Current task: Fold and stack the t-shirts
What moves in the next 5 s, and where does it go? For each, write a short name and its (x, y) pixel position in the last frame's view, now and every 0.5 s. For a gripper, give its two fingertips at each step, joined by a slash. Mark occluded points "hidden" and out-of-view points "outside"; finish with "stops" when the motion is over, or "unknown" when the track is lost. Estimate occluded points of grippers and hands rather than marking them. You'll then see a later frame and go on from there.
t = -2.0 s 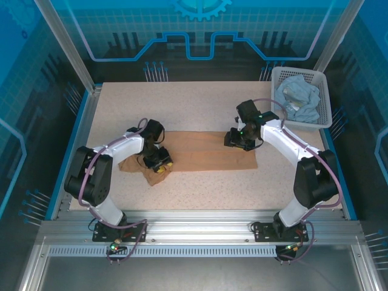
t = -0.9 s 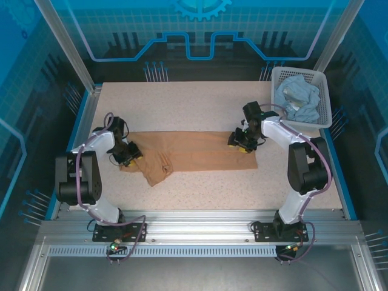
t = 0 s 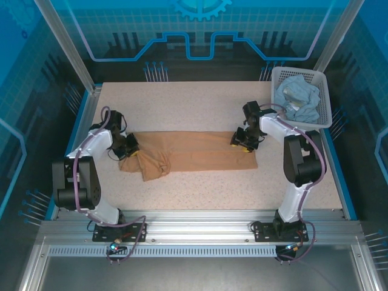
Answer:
brown t-shirt: (186, 152) (188, 151) (188, 151) (188, 151) (188, 151) (188, 151) (188, 151) (190, 149) (197, 145) (199, 145) (202, 144)
robot's left gripper: (136, 152)/(136, 152) (135, 139)/(135, 139) (128, 141)/(134, 138) (154, 157)/(157, 156) (161, 161)/(162, 161) (163, 161)/(165, 160) (144, 138)/(144, 138) (149, 134)/(149, 134) (179, 107)/(180, 106) (174, 117)/(175, 115) (177, 127)/(178, 126)
robot's right gripper: (234, 146)/(242, 150) (237, 150)/(246, 153) (238, 150)/(247, 153) (230, 146)/(239, 148) (229, 145)/(238, 148) (229, 146)/(238, 148) (239, 139)/(247, 142) (243, 148)/(251, 151) (232, 171)/(241, 175) (214, 138)/(221, 140) (213, 141)/(219, 143)

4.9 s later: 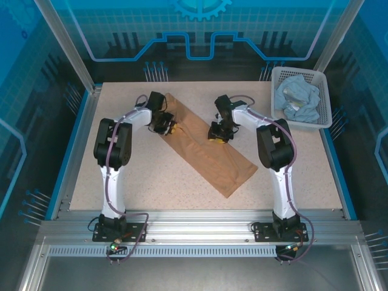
brown t-shirt: (199, 145) (212, 142) (212, 142) (212, 142) (212, 142) (211, 142) (211, 139) (210, 129) (209, 122) stops
robot's left gripper: (174, 131)/(175, 129) (202, 114)/(203, 113) (190, 120)/(195, 112) (181, 202)/(190, 195) (192, 196)/(199, 191) (198, 192)/(199, 192) (197, 189)/(197, 189) (197, 152)/(197, 152) (195, 121)/(196, 120) (184, 137)/(189, 131) (188, 156)/(193, 149)
robot's right gripper: (211, 140)/(218, 142) (221, 150)/(227, 153) (226, 136)/(235, 142) (235, 183)/(246, 188) (234, 189)/(242, 193) (237, 191)/(238, 192) (235, 187)/(235, 188) (231, 151)/(231, 151) (225, 121)/(225, 122) (228, 127)/(238, 134) (229, 148)/(237, 156)

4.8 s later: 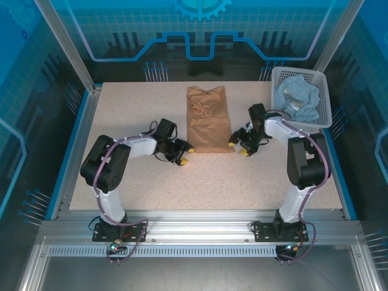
brown t-shirt: (209, 121) (209, 121) (208, 126) (208, 149) (207, 160) (207, 154) (205, 150) (204, 150) (199, 150) (189, 148) (165, 134)
robot's left gripper: (187, 160)/(192, 152) (191, 152)/(192, 151) (190, 153)/(190, 153) (190, 180)/(190, 180) (190, 176)/(190, 176) (184, 146)/(184, 145) (179, 131)/(183, 123) (185, 170)/(189, 162) (200, 179)/(203, 166) (201, 173)/(203, 164) (190, 151)/(190, 151)
robot's right gripper: (230, 145)/(240, 152) (228, 149)/(234, 154) (230, 150)/(230, 150) (233, 177)/(233, 178) (236, 169)/(236, 169) (225, 138)/(226, 138) (222, 124)/(231, 130) (222, 145)/(228, 149) (210, 151)/(216, 155) (218, 144)/(227, 150) (227, 149)/(235, 155)

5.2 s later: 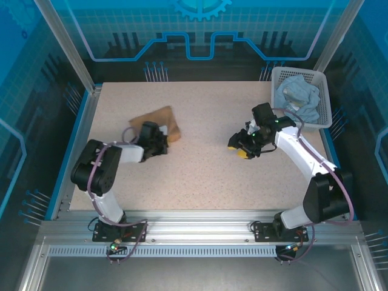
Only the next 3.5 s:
brown t-shirt: (155, 128) (123, 103) (122, 101) stops
robot's left gripper: (167, 140)/(167, 140) (131, 113)/(131, 112) (126, 115)/(126, 115) (126, 120)/(132, 106) (118, 128)/(129, 110) (97, 161)/(116, 146) (111, 153)/(132, 146) (119, 143)/(139, 139)
robot's right gripper: (229, 148)/(237, 154) (230, 147)/(237, 153) (226, 141)/(234, 146) (224, 134)/(232, 139) (229, 115)/(244, 123) (257, 127)/(280, 131) (262, 141)/(284, 142) (256, 135)/(277, 135)

